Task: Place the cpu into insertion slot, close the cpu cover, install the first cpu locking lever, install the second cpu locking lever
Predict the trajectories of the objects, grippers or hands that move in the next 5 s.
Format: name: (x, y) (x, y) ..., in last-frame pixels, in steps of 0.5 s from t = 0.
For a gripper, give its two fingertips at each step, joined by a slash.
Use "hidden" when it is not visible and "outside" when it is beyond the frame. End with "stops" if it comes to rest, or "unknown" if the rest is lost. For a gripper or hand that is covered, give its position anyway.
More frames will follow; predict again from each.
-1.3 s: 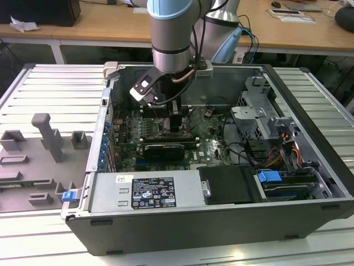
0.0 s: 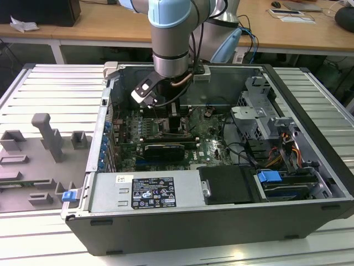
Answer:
gripper: (174, 133)/(172, 122) (174, 133)/(172, 122) (174, 134)/(172, 122) (174, 134)/(172, 122) (174, 134)/(172, 121) (174, 129)/(173, 122) (174, 125)/(174, 125) (174, 125)/(174, 124) (174, 122)/(174, 122) (174, 121)/(174, 121) (174, 116)/(174, 116)

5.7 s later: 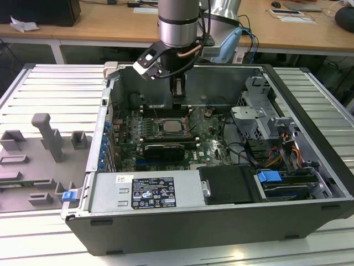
gripper: (177, 110)/(177, 110) (185, 110)/(185, 110) (193, 111)/(193, 110) (198, 111)/(197, 111) (199, 111)/(199, 111) (202, 111)/(202, 111) (205, 112)/(205, 112) (207, 112)/(207, 112) (207, 114)/(207, 114) (205, 114)/(205, 114) (200, 115)/(200, 115)

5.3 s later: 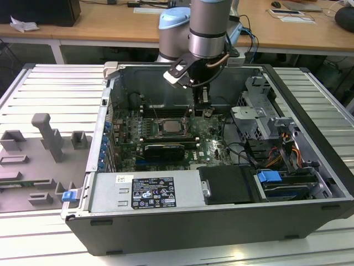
metal CPU socket cover: (186, 116) (185, 116) (181, 119) (173, 125) stops
gripper: (198, 116)/(198, 116) (193, 117)/(193, 117) (189, 118)/(189, 118) (185, 120)/(185, 119) (180, 120)/(180, 120) (177, 120)/(177, 120) (175, 121)/(175, 120) (175, 121)/(175, 121) (174, 121)/(174, 121) (174, 119)/(174, 119) (175, 114)/(175, 114)

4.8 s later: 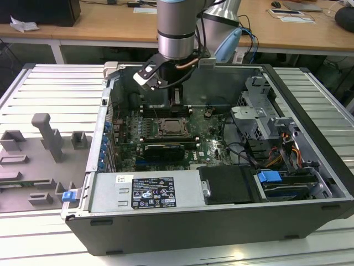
gripper: (175, 117)/(175, 117) (175, 107)/(175, 107) stops

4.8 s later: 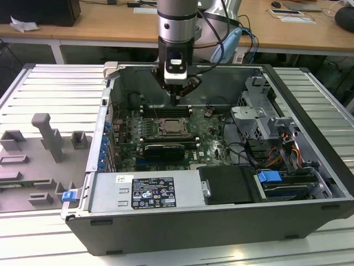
gripper: (175, 106)/(175, 106) (175, 105)/(174, 105) (174, 105)/(174, 105) (174, 105)/(174, 105) (174, 105)/(173, 105) (172, 105)/(172, 105) (165, 105)/(165, 105) (159, 106)/(159, 106) (155, 107)/(155, 107) (153, 107)/(153, 107) (149, 108)/(149, 108)

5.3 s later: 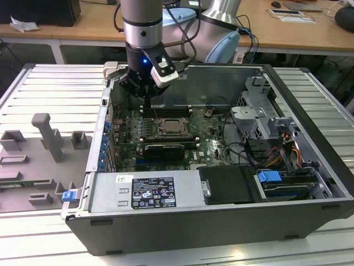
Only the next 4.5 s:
gripper: (148, 108)/(148, 108) (148, 108)/(147, 108) (147, 107)/(147, 107) (150, 106)/(150, 106) (151, 106)/(151, 106) (152, 106)/(152, 106) (154, 106)/(154, 106) (155, 106)/(155, 106) stops

